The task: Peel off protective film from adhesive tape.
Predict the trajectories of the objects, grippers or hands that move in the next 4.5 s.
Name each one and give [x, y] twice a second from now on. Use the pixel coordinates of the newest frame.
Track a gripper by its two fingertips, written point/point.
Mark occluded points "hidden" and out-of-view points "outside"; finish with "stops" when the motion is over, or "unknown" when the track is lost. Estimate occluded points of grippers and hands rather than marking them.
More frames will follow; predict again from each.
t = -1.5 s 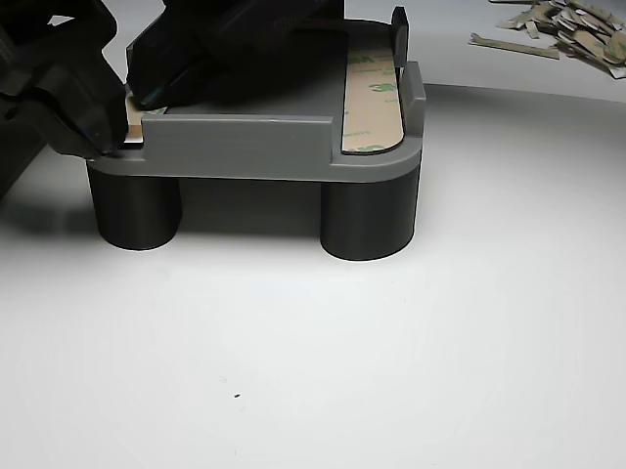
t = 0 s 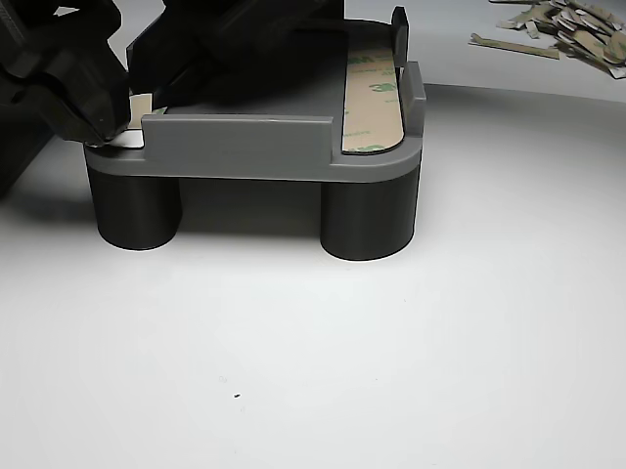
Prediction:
left gripper: [99, 145]/[108, 140] [98, 146]/[107, 141] [98, 148]/[107, 143] [96, 146]/[105, 141] [91, 140]/[100, 135] [88, 136]/[97, 132] outside outside outside outside

